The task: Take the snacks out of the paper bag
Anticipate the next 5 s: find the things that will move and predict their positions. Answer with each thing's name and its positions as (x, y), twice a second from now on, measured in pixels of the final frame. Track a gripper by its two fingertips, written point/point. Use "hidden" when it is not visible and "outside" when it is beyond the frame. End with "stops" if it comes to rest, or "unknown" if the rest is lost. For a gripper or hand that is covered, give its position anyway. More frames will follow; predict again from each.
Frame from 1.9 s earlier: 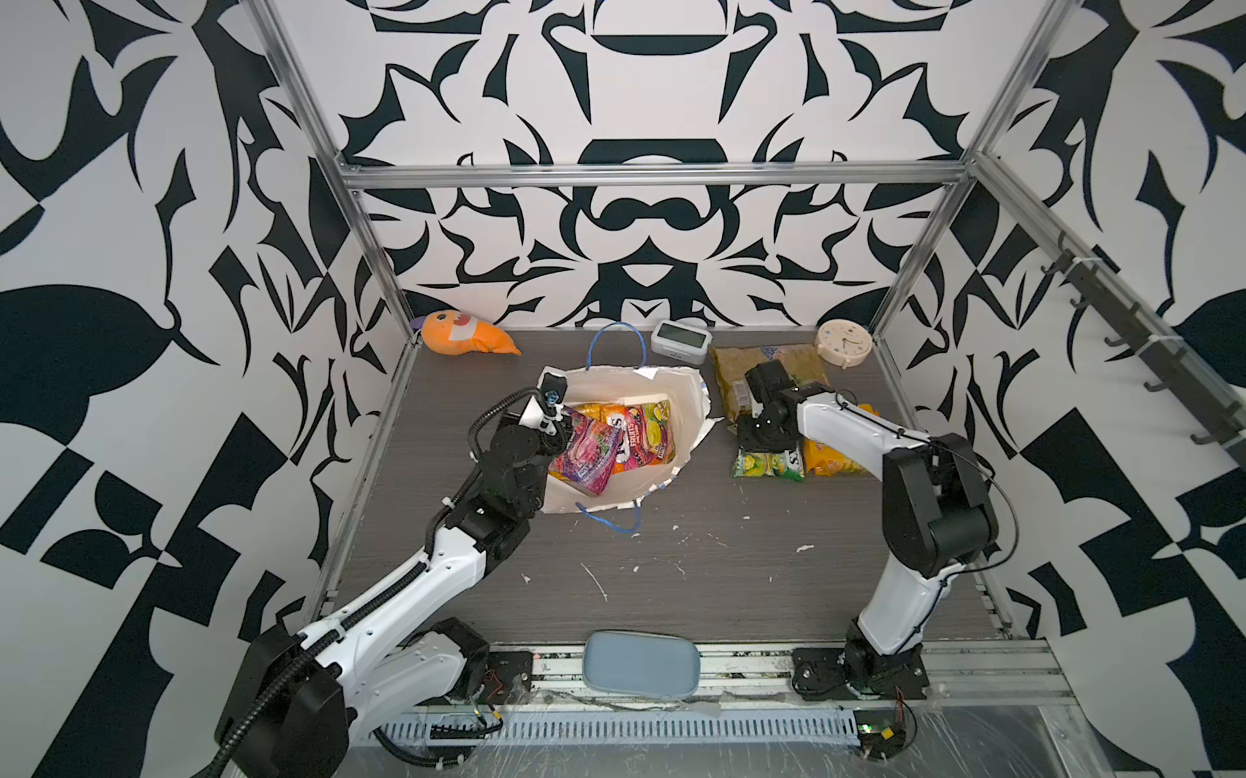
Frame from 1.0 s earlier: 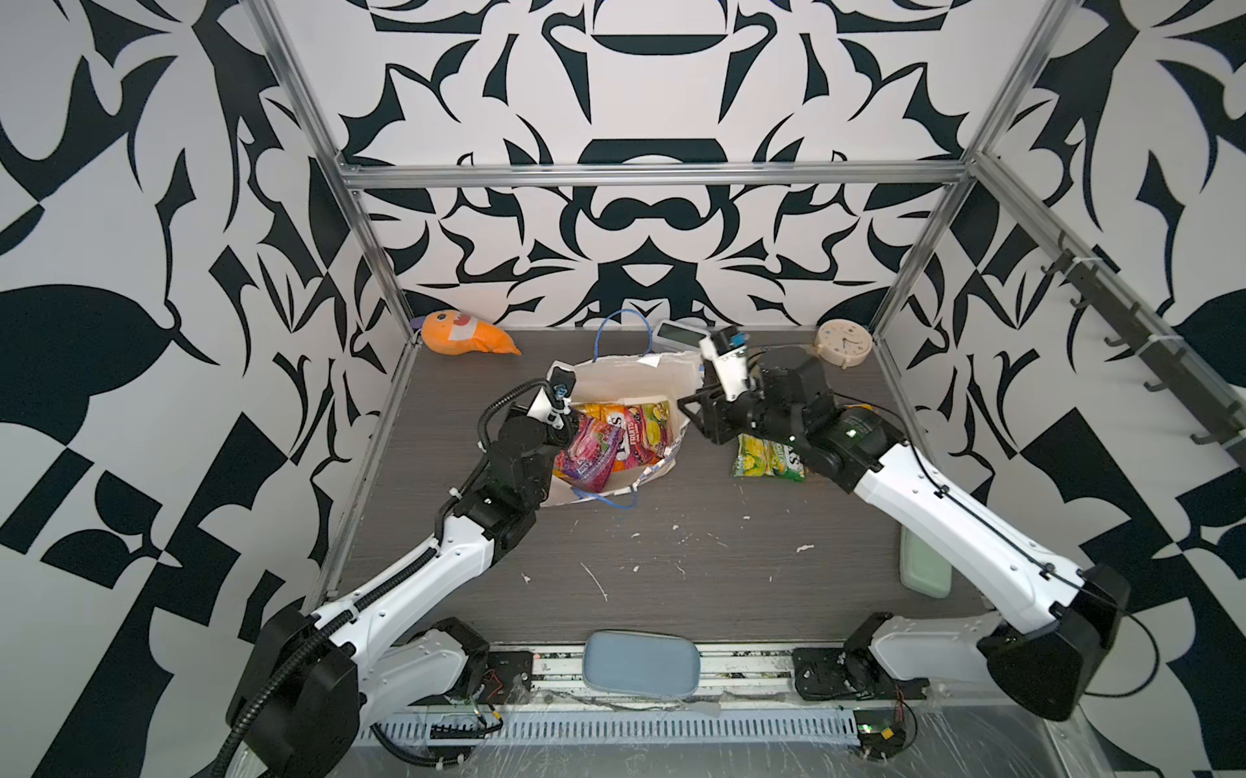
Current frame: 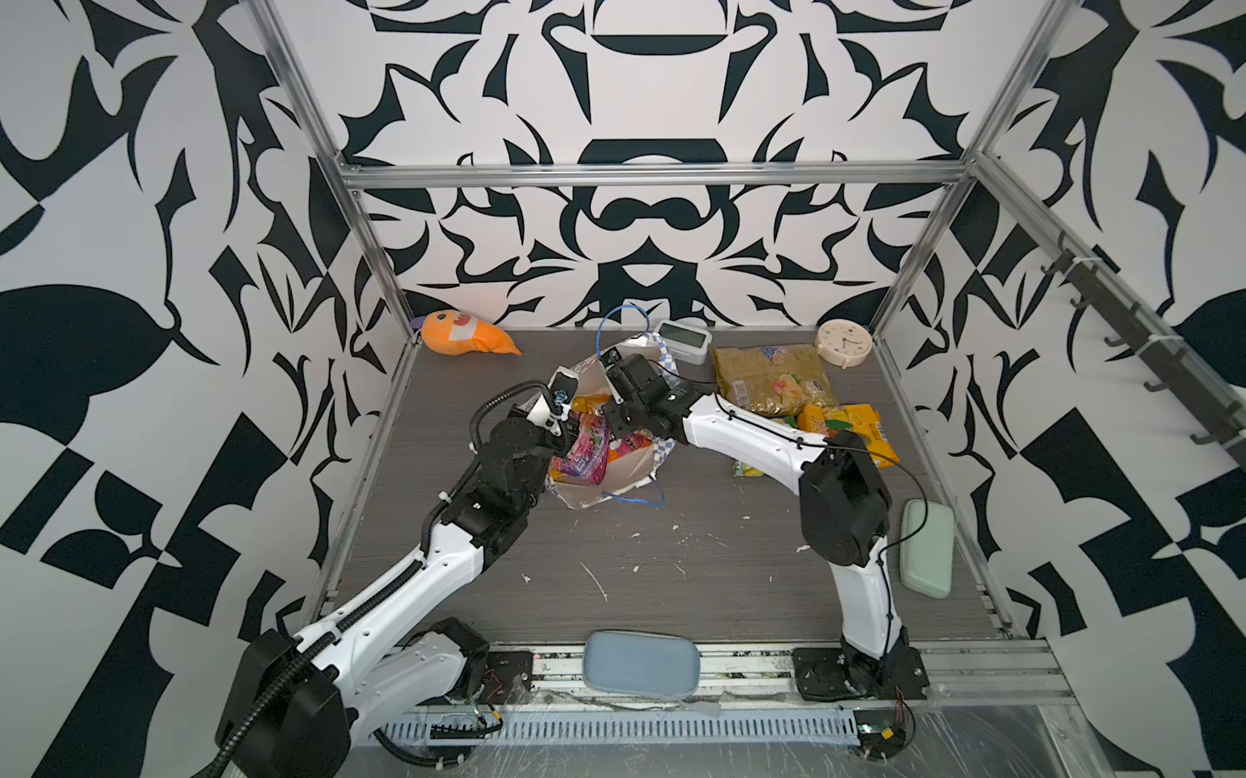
paper bag with blue handles: (611, 422) (621, 397) (631, 408) (642, 430) (640, 427) (633, 418) stops
purple Fox's candy packet: (586, 445) (594, 430) (602, 438) (609, 447) (609, 447) (607, 445) (604, 442) (606, 437) (613, 432) (619, 414) (627, 410)
robot's left gripper: (556, 386)/(557, 387) (564, 377)/(564, 378) (582, 390)/(583, 390) (593, 400)/(594, 401) (592, 400)/(593, 401) (588, 402)/(589, 403) (585, 401)/(586, 402) (580, 396)/(581, 397) stops
robot's right gripper: (617, 408)/(621, 406) (601, 388)/(607, 386) (613, 409)/(628, 404) (613, 435)/(636, 428) (613, 422)/(640, 419) (598, 420)/(618, 418) (585, 419)/(586, 419) (587, 414)/(588, 414) (606, 410)/(606, 409) (617, 395)/(617, 394) (629, 391)/(630, 391)

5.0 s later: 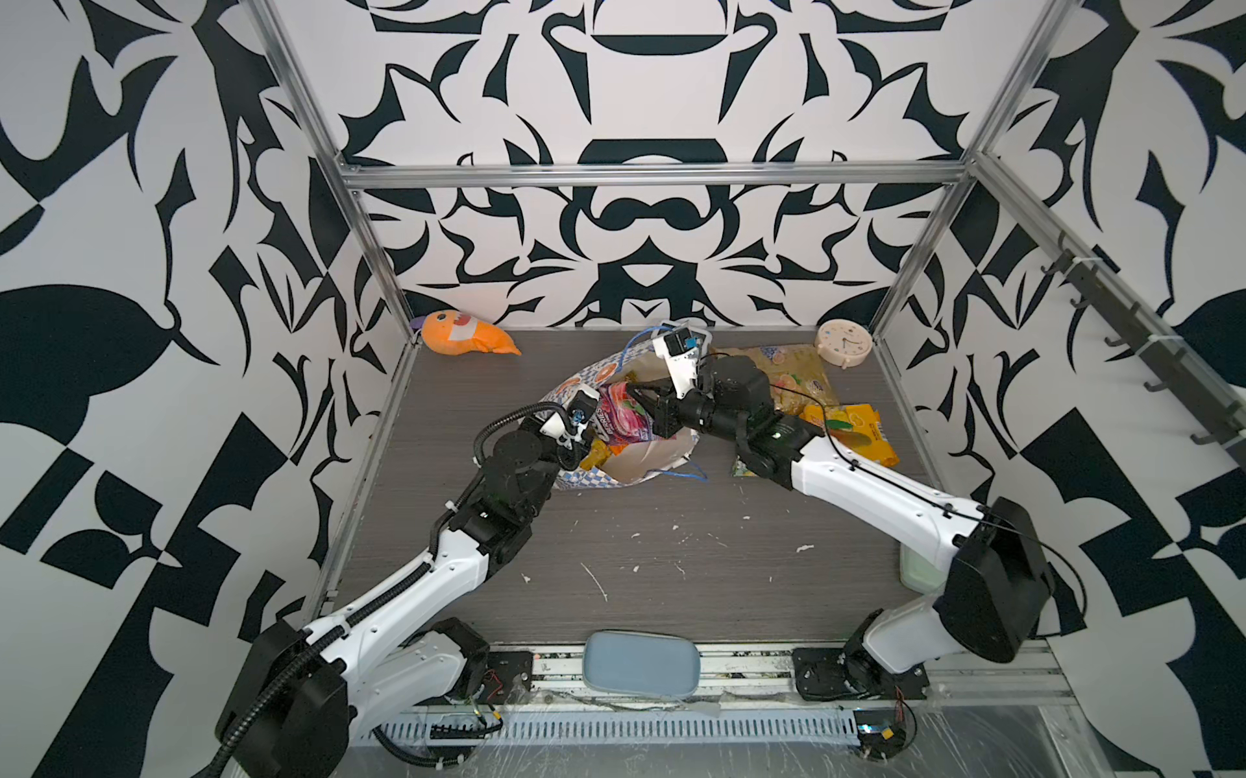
purple Fox's candy packet: (627, 410) (640, 406) (663, 397) (727, 400) (791, 445) (777, 483) (783, 494) (801, 501) (803, 504) (808, 508) (820, 519)
robot's right gripper: (629, 391)/(630, 391) (655, 384)/(655, 383) (685, 366)/(686, 365) (755, 363)/(756, 363) (792, 424)/(792, 424) (791, 473)/(791, 473) (816, 477)/(818, 477) (807, 442)/(818, 443) (747, 482)/(748, 482) (753, 496)/(754, 496) (795, 524)/(795, 524)

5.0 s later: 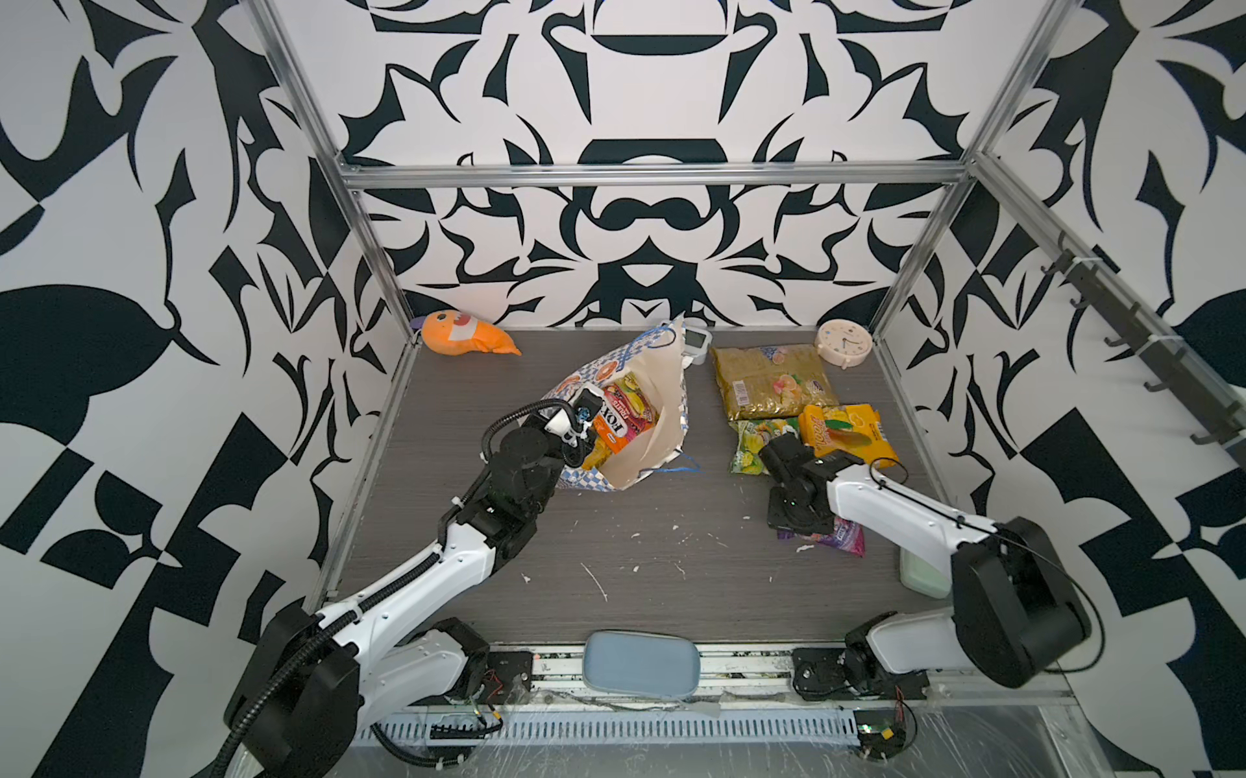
paper bag with blue handles: (625, 408) (627, 408) (627, 408) (627, 407) (629, 407) (639, 410) (644, 405) (662, 412) (629, 399) (632, 413) (636, 422)
orange Fox's candy packet: (623, 412) (623, 412) (623, 412) (623, 412) (625, 413) (635, 415) (639, 416) (656, 432) (639, 410) (647, 424) (651, 433)
yellow snack packet with barcode: (600, 440) (600, 440) (600, 440) (600, 440) (601, 440) (608, 439) (615, 438) (627, 430) (615, 407) (615, 415) (615, 422)
robot's left gripper: (579, 393)/(580, 393) (579, 393)/(580, 393) (579, 393)/(580, 393) (578, 393)/(579, 393) (579, 393)/(580, 394) (588, 385)/(589, 386) (594, 378)/(595, 379) (601, 367)/(602, 368) (592, 370)/(593, 371) (585, 390)/(586, 391) (581, 390)/(582, 391)
robot's right gripper: (795, 524)/(795, 524) (790, 518)/(791, 518) (793, 523)/(794, 524) (818, 525)/(818, 525) (803, 456)/(805, 457) (644, 373)/(644, 373) (636, 420)/(636, 420) (635, 408)/(636, 408) (615, 371)/(616, 371) (616, 399)/(638, 393) (613, 401)/(653, 394)

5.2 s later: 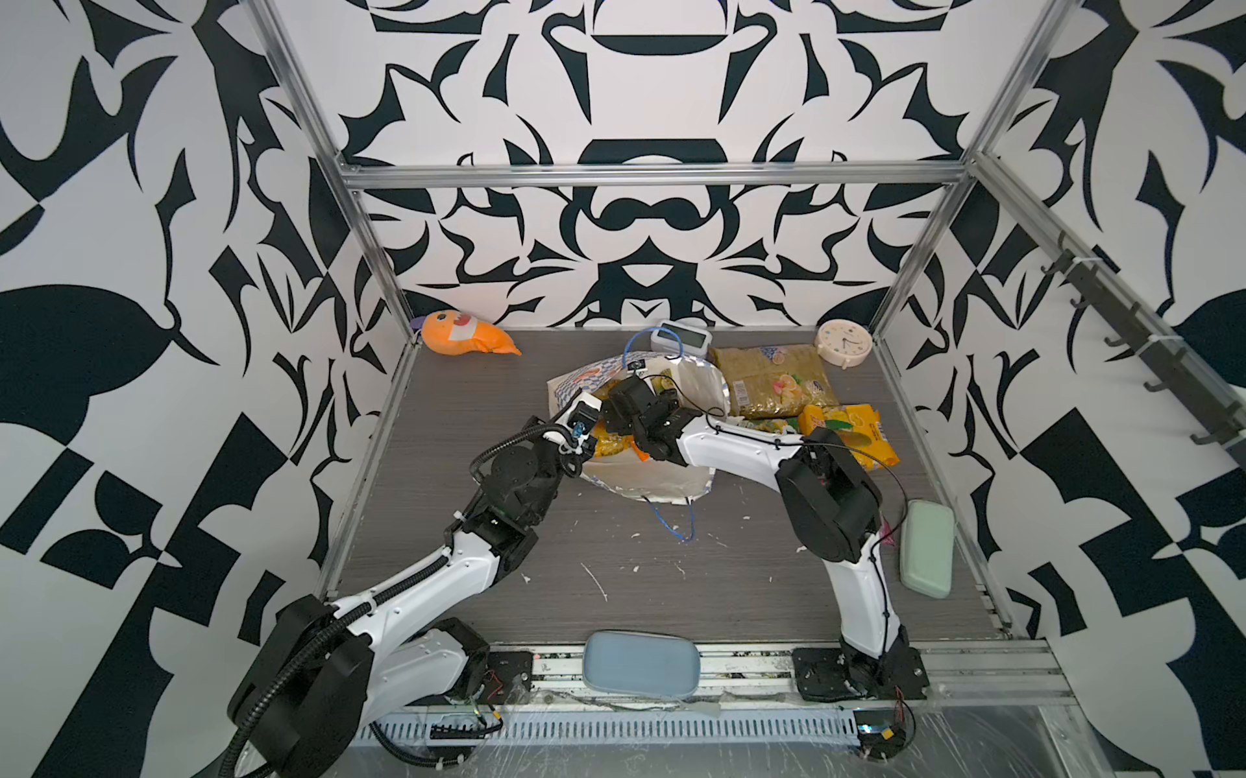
orange Fox's candy packet: (652, 436) (652, 434) (651, 431) (647, 427) (642, 424) (649, 421) (655, 419) (688, 415) (738, 410) (741, 480) (752, 494)
robot's right gripper: (616, 402)/(660, 395) (636, 405)/(652, 403) (644, 402)/(646, 402) (627, 399)/(628, 399) (614, 401)/(615, 400) (620, 396)/(621, 395) (640, 401)/(641, 401) (699, 387)/(700, 386) (749, 387)/(750, 387) (726, 481)/(727, 480) (739, 485)/(740, 485)

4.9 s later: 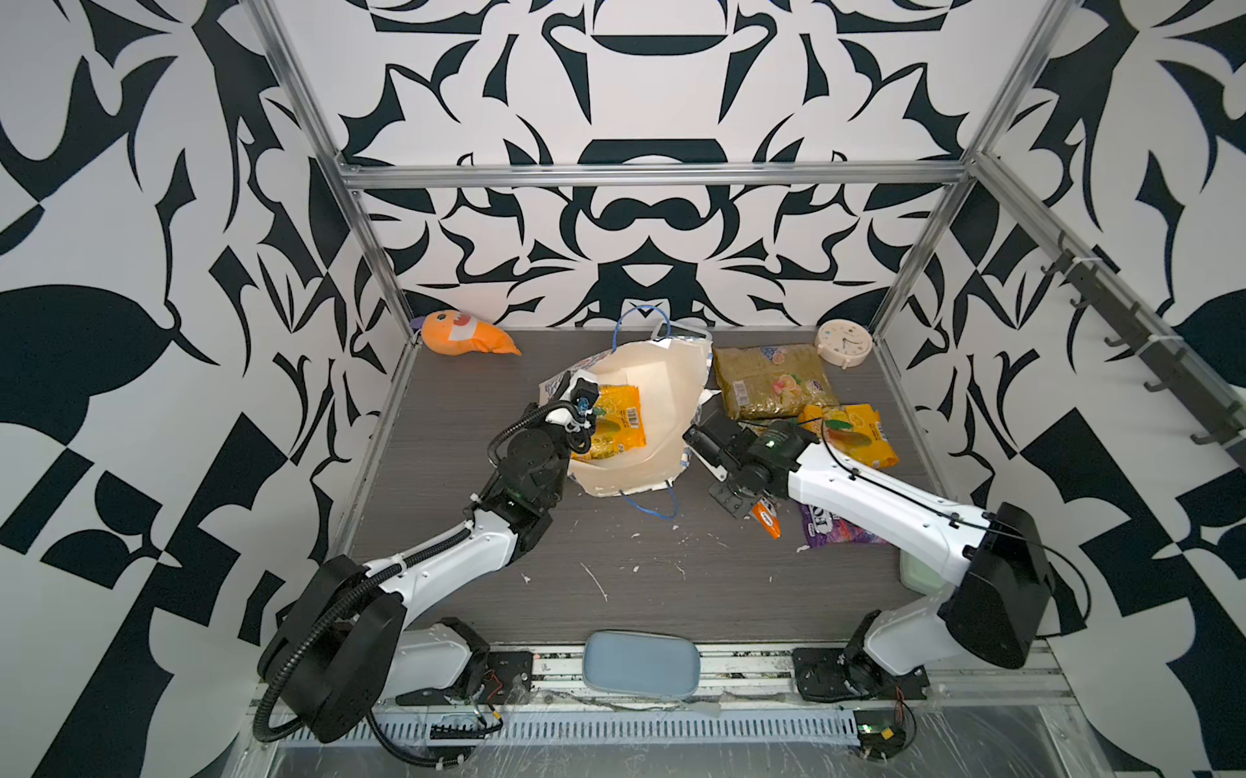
orange Fox's candy packet: (753, 494) (748, 492) (760, 498) (769, 504) (777, 511) (782, 515) (775, 513) stops
robot's right gripper: (738, 486)/(739, 485) (731, 479)/(732, 478) (751, 487)/(752, 487) (760, 487)/(761, 487) (768, 497)/(768, 497) (763, 496)/(778, 493) (755, 482)/(779, 478) (749, 464)/(763, 463) (725, 497)/(729, 497) (720, 505)/(725, 504) (727, 509)/(733, 507)

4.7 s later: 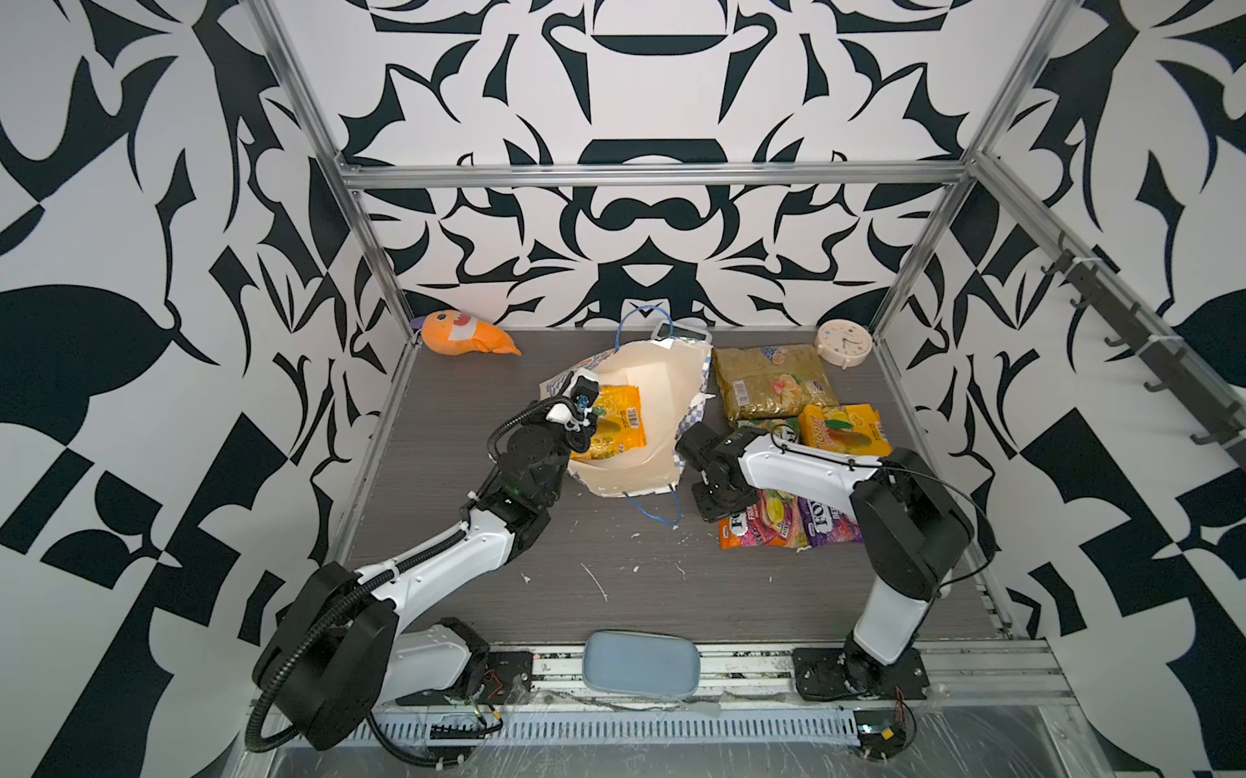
paper bag with blue handles: (631, 416) (632, 417) (633, 418) (633, 418) (635, 418) (639, 422) (639, 419) (628, 413) (616, 409) (610, 405) (604, 400)
robot's right gripper: (721, 511)/(726, 509) (728, 505)/(735, 503) (715, 416)/(732, 413) (634, 438)/(643, 431) (606, 429)/(639, 417) (610, 423)/(653, 418) (607, 421)/(649, 419) (602, 414)/(619, 415) (582, 407)/(596, 409) (569, 411)/(585, 412) (569, 408)/(570, 408)

